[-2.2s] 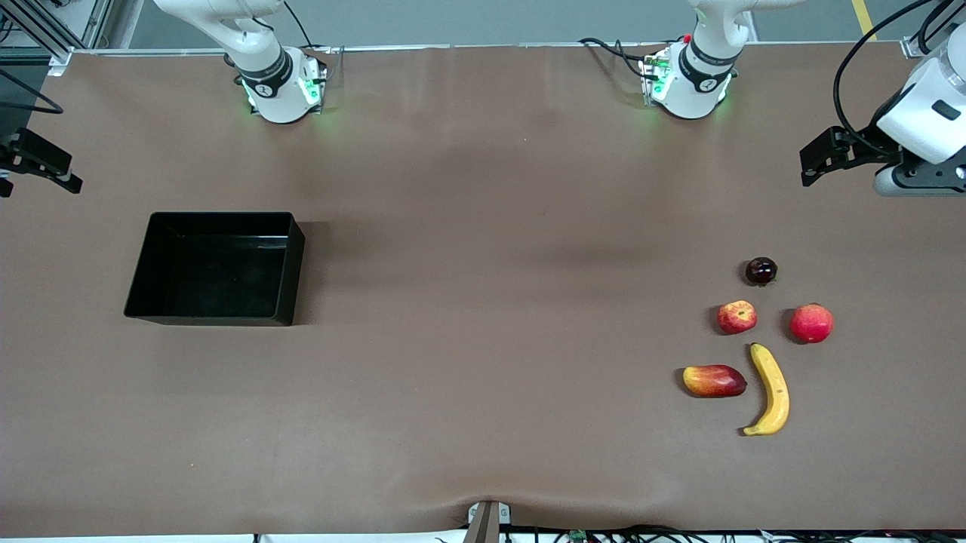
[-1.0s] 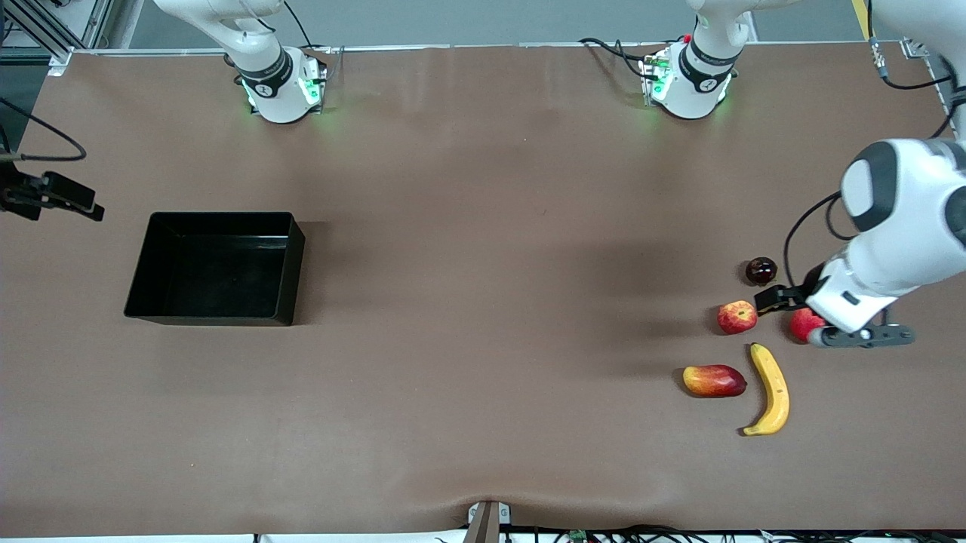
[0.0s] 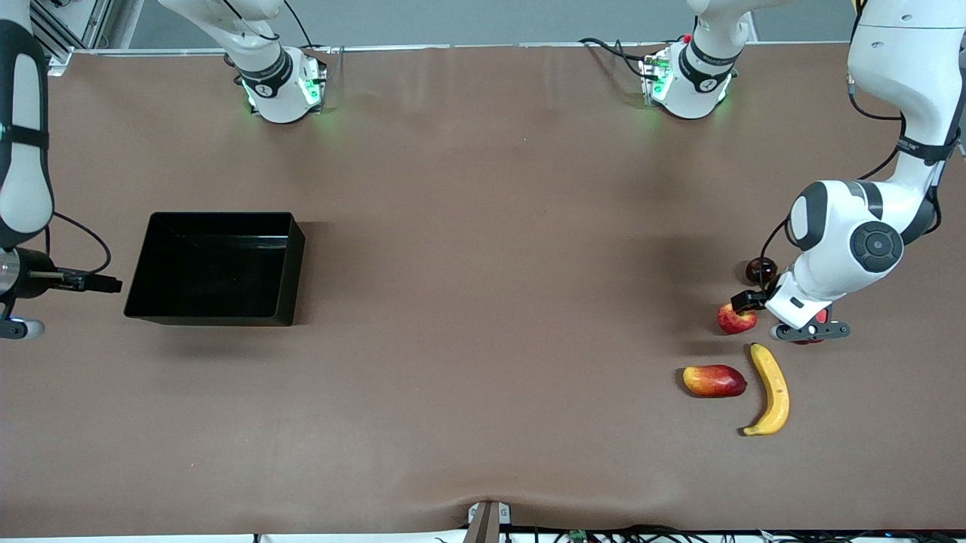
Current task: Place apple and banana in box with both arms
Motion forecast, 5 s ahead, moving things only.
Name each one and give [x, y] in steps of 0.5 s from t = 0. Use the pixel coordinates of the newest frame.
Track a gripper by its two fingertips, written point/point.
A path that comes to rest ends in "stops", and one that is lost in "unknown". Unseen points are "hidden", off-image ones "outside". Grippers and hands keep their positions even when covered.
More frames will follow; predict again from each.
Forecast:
black box: [216, 268] [216, 268] [214, 268] [228, 265] [254, 259] [326, 260] [432, 271] [500, 289] [526, 295] [536, 296] [536, 296]
red-yellow apple: [737, 317] [737, 317] [735, 320] [736, 317] [740, 308] [740, 304] [736, 302] [724, 301] [694, 297] [637, 292] [593, 290]
robot's left gripper: [738, 311]/[780, 309] [724, 319]/[764, 316] [721, 324]/[749, 322] [721, 321]/[753, 320] [714, 307]/[749, 306] [721, 304]/[759, 302] [714, 302]/[751, 300] [702, 300]/[739, 298] [678, 296]/[715, 293] [622, 286]/[657, 281] [559, 292]/[590, 287]
robot's right gripper: [71, 280]/[118, 286] [86, 282]/[129, 283] [130, 271]/[146, 270] [140, 268]/[142, 268] [154, 261]/[156, 261] [237, 268]/[239, 268] [357, 267]/[359, 267] [422, 287]/[425, 287] [453, 292]/[455, 293] [458, 294]/[470, 295] [406, 287]/[446, 289]

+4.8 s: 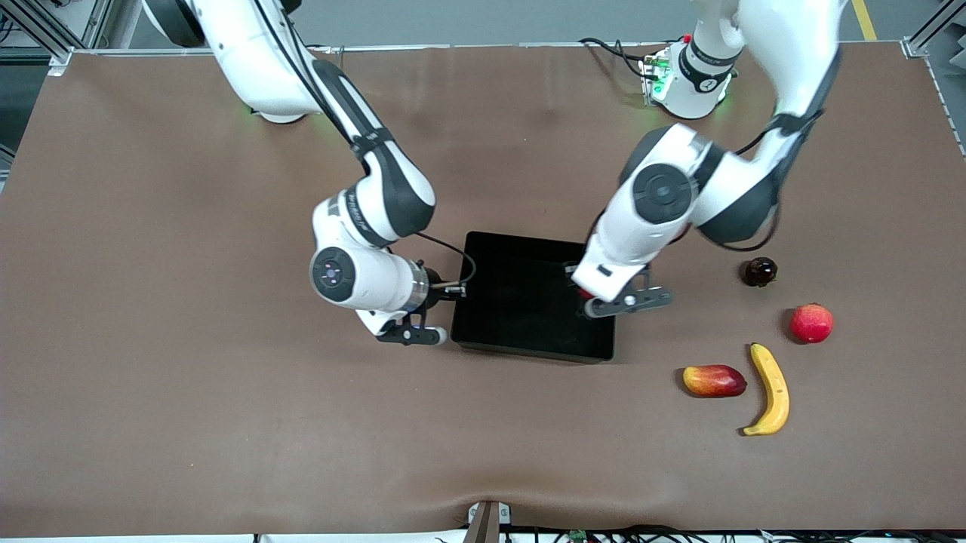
red-yellow apple: [593, 290] hidden hidden [572, 287] stops
yellow banana: [773, 391] [773, 391] [773, 391] [773, 391] [773, 391] [780, 394] [787, 398] [792, 400] [687, 362] [541, 302] [512, 292]
robot's left gripper: [576, 285]/[609, 280] [557, 295]/[586, 291] [552, 293]/[584, 289] [594, 317]/[639, 307] [727, 355]/[776, 348] [762, 390]/[806, 385] [774, 393]/[792, 391] [786, 404]/[804, 402] [687, 365]/[705, 365] [537, 299]/[554, 300] [511, 293]/[526, 293]
robot's right gripper: [443, 293]/[471, 294] [368, 283]/[411, 285] [268, 274]/[318, 277] [144, 266]/[204, 270] [43, 257]/[106, 258] [68, 232]/[125, 232] [30, 223]/[92, 223] [11, 208]/[75, 209] [20, 202]/[83, 202] stops

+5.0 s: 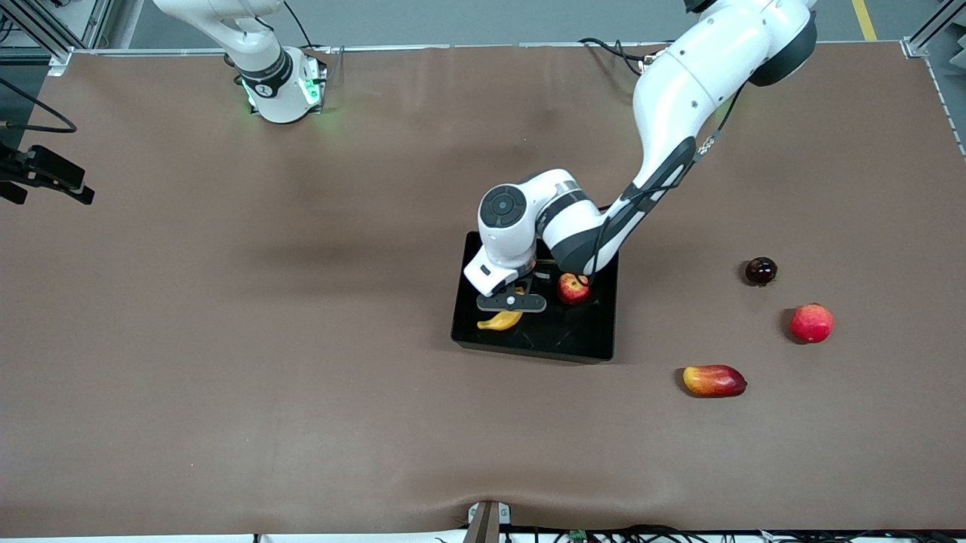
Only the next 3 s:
robot's left gripper: [511, 294]/[526, 294] [503, 301]/[530, 302] [600, 330]/[652, 317] [765, 303]/[826, 292] [794, 211]/[861, 208] [791, 175]/[856, 170] [787, 179]/[852, 178]

